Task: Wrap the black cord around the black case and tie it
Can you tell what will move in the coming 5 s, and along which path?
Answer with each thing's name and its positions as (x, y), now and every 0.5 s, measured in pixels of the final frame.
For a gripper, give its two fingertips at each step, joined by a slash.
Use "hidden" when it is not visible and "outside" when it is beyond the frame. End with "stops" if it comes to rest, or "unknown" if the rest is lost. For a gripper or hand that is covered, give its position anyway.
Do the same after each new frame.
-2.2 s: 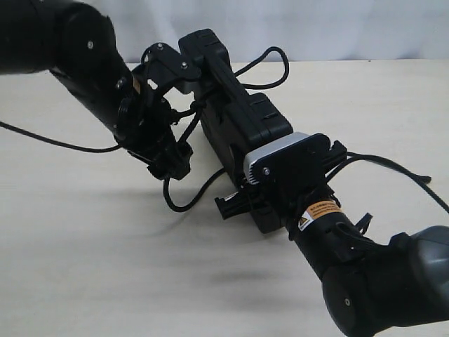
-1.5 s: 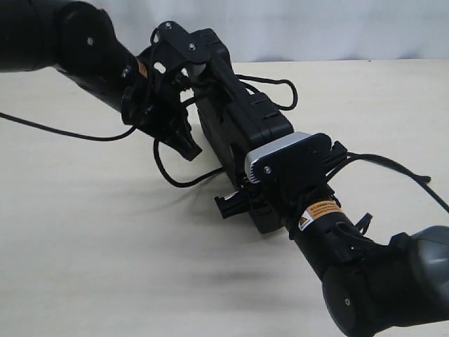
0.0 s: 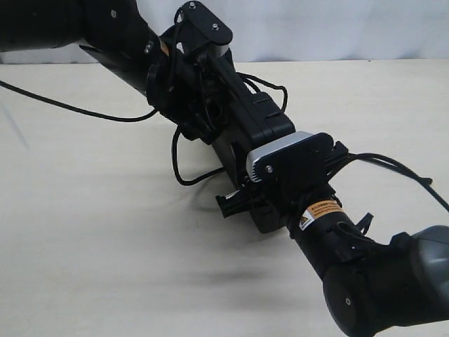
robot's left gripper: (195, 99)/(221, 133) (135, 129)/(164, 163) (155, 161)/(184, 193) (170, 163)/(172, 165) (185, 139)/(186, 140) (187, 162)/(188, 163) (185, 146)/(186, 147) (180, 156)/(183, 159) (167, 114)/(196, 138) (164, 69)/(206, 78) (184, 69)/(225, 66)

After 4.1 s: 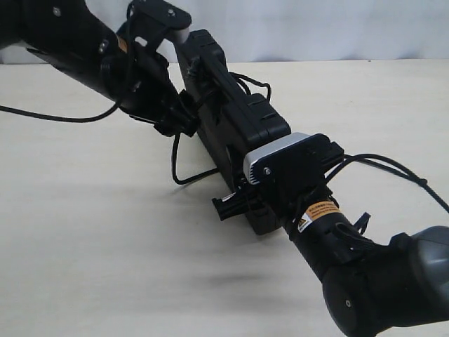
black case: (234, 131) (233, 132) (232, 133) (231, 134) (230, 134) (229, 135) (228, 136) (227, 137) (227, 138) stops
robot's left gripper: (165, 103)/(196, 128) (173, 63)/(215, 65) (185, 71)/(226, 68) (183, 74)/(224, 72) (172, 84)/(210, 75) (176, 82)/(212, 72) (182, 79)/(207, 71) (189, 72)/(200, 68) (193, 68)/(193, 68) stops
robot's right gripper: (227, 148)/(266, 131) (226, 148)/(265, 131) (225, 150)/(264, 131) (216, 152)/(253, 128) (219, 152)/(255, 128) (219, 154)/(254, 128) (218, 155)/(253, 128) (207, 163)/(256, 126) (203, 169)/(254, 127) (203, 199)/(250, 143) (288, 87)/(342, 57)

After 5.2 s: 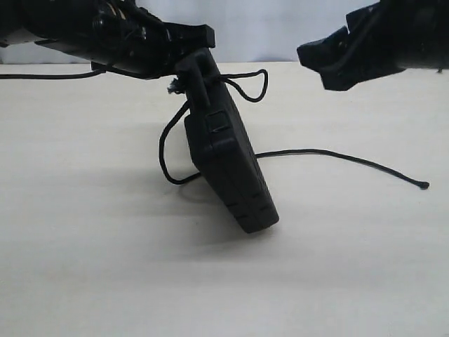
black case: (227, 141) (225, 143) (169, 176) (166, 176) stops
black cord: (257, 138) (257, 138) (232, 156) (230, 156) (229, 156) (229, 156) (229, 156) (230, 156) (234, 155) (237, 154) (239, 157)
robot's left gripper: (191, 66)/(191, 66) (190, 65)/(190, 65) (190, 64)/(190, 64) (172, 62)/(172, 62) (122, 78)/(127, 79) (110, 116)/(152, 139) (119, 114)/(159, 136) (137, 119)/(146, 124) (162, 102)/(163, 103) (197, 114)/(198, 116) (190, 122)/(202, 143)
robot's right gripper: (300, 55)/(346, 27) (257, 105)/(268, 57) (226, 110)/(235, 70) (223, 105)/(236, 71) (250, 108)/(266, 78) (286, 93)/(305, 71) (284, 90)/(303, 69) (283, 90)/(302, 69) (284, 90)/(303, 69) (323, 78)/(347, 62) (371, 124)/(410, 103)

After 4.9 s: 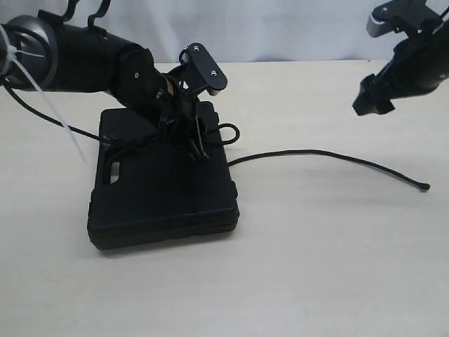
black case: (163, 176) (163, 176) (163, 176) (163, 176) (163, 176) (163, 176) (163, 176) (169, 178) (176, 181) (180, 183) (182, 181)
black cord: (239, 157) (239, 157) (239, 157) (236, 148) (234, 138) (231, 136) (228, 133) (228, 130) (228, 126) (227, 122) (226, 116)
robot's left gripper: (190, 122)/(202, 142) (189, 121)/(209, 149) (189, 120)/(210, 150) (189, 119)/(210, 149) (182, 117)/(202, 149) (133, 115)/(153, 145) (158, 134)/(166, 150) (174, 120)/(175, 122) (198, 117)/(198, 119) (210, 108)/(211, 109) (213, 105)/(213, 107)
robot's right gripper: (355, 109)/(395, 89) (385, 162)/(419, 150) (378, 183)/(398, 174) (391, 181)/(393, 179) (360, 116)/(362, 116) (317, 109)/(320, 110) (318, 108)/(320, 108) (318, 67)/(320, 69) (327, 65)/(329, 67) (307, 74)/(308, 76) (288, 60)/(290, 63)

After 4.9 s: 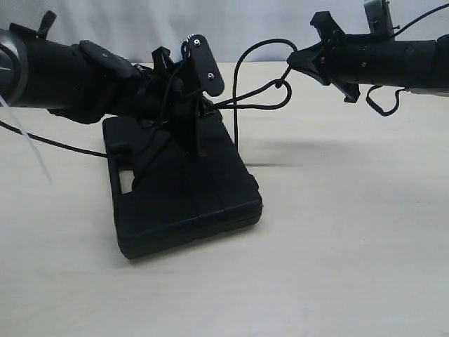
black case: (180, 183) (194, 171) (211, 167) (228, 162) (234, 161) stops
black cord: (225, 118) (235, 109) (248, 108) (261, 107) (268, 111) (272, 116) (274, 118) (274, 118) (274, 118) (280, 121) (285, 126)
robot's left gripper: (211, 107)/(212, 109) (212, 77)/(212, 79) (248, 66)/(247, 68) (267, 65)/(266, 67) (271, 65)/(269, 67) (273, 69)/(272, 70) (273, 70)/(272, 71) (273, 70)/(272, 71) (271, 70)/(270, 71) stops
robot's right gripper: (288, 60)/(290, 63) (323, 41)/(324, 43) (327, 47)/(328, 50) (310, 61)/(311, 64) (320, 82)/(321, 84) (329, 110)/(331, 111) (324, 107)/(340, 121) (331, 110)/(334, 113) (322, 105)/(330, 112) (323, 113)/(357, 135) (379, 105)/(425, 105)

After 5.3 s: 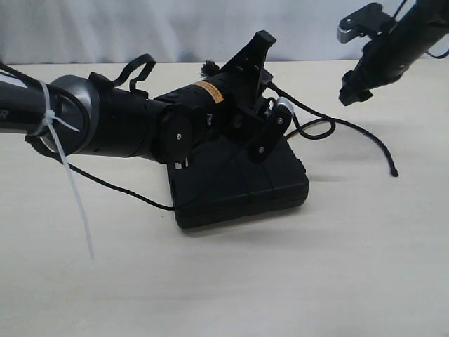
black cord: (289, 129) (289, 131) (288, 131) (286, 132) (294, 138) (294, 141) (295, 142) (285, 140) (276, 138) (266, 136) (265, 137)
robot's left gripper: (268, 77)/(267, 78) (267, 85)/(266, 87) (267, 82)/(266, 83) (267, 68)/(266, 70) (277, 94)/(276, 95) (275, 101)/(274, 102) (274, 107)/(272, 109) stops
robot's right gripper: (342, 101)/(368, 83) (328, 124)/(345, 112) (326, 129)/(342, 118) (335, 120)/(337, 119) (355, 84)/(360, 84) (329, 111)/(347, 101) (331, 120)/(347, 108) (336, 121)/(338, 120) (327, 95)/(329, 95) (291, 92)/(292, 92) (284, 104)/(285, 105)

